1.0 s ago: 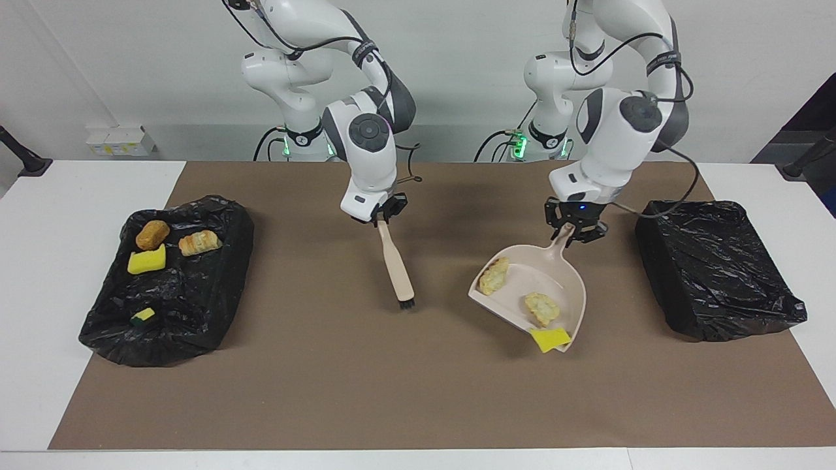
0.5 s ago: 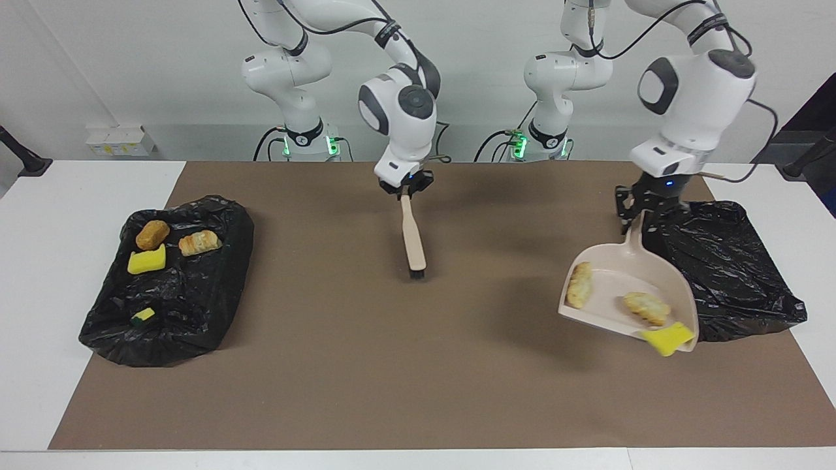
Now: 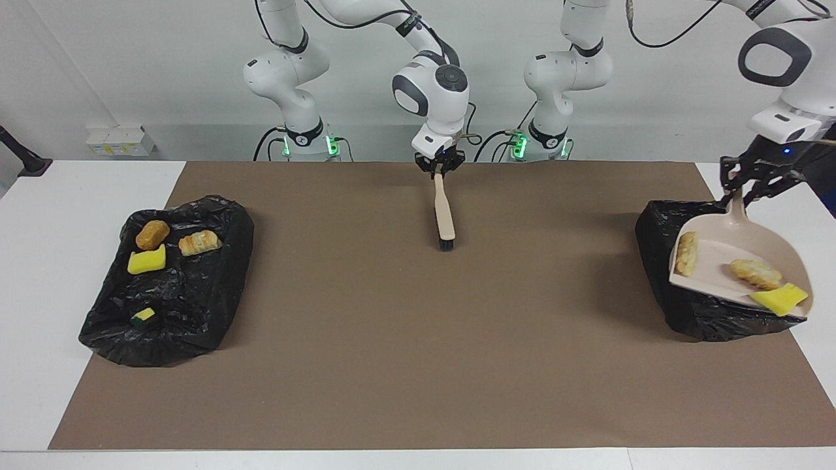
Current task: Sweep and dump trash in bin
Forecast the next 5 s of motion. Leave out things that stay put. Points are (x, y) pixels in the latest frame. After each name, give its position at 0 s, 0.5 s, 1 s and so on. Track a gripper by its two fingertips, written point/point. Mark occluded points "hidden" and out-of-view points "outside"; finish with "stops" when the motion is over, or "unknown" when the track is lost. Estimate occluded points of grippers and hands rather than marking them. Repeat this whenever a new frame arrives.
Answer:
beige dustpan: (739, 256) (760, 229) (788, 214) (769, 216) (741, 228) (666, 257) (549, 280) (464, 289) (437, 291) stops
striped bread roll: (687, 253) (704, 224) (720, 217) hidden hidden hidden (677, 236) stops
pale bread piece: (755, 273) (760, 246) (748, 237) hidden hidden hidden (745, 275) stops
yellow sponge piece: (779, 299) (772, 272) (759, 291) (762, 294) stops
robot's left gripper: (726, 204)/(741, 207) (778, 175)/(794, 179) (821, 155)/outside (834, 145)/outside (786, 166)/(803, 173) (665, 198)/(681, 202) (524, 227)/(537, 227) (433, 242)/(445, 241) (426, 246)/(437, 247) (420, 250)/(435, 250) (450, 261)/(485, 254)
robot's right gripper: (433, 178)/(441, 178) (420, 177)/(447, 177) (383, 177)/(421, 175) (311, 185)/(355, 180) (243, 191)/(290, 190) (167, 170)/(217, 171) (168, 159)/(217, 160) stops

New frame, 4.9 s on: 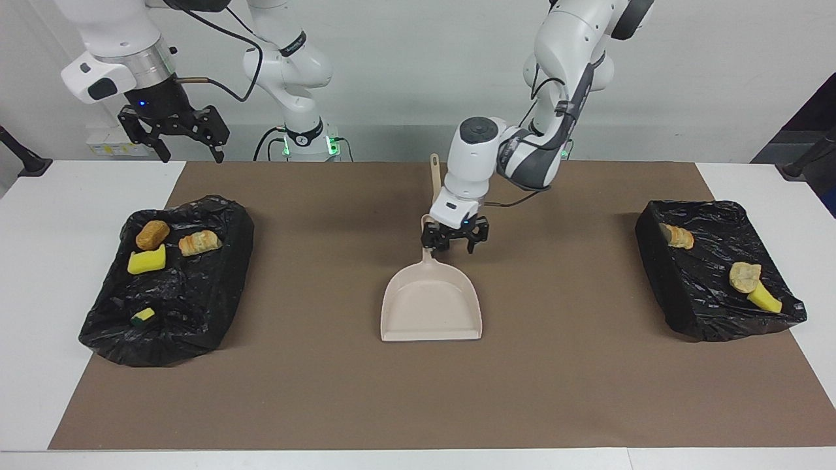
robot's left gripper: (434, 257)/(467, 253) (503, 256)/(540, 247) (576, 217)/(618, 212) (627, 181)/(672, 177) (639, 158)/(684, 156) (636, 157)/(682, 155) (631, 156)/(676, 156) (634, 149)/(679, 149) stops

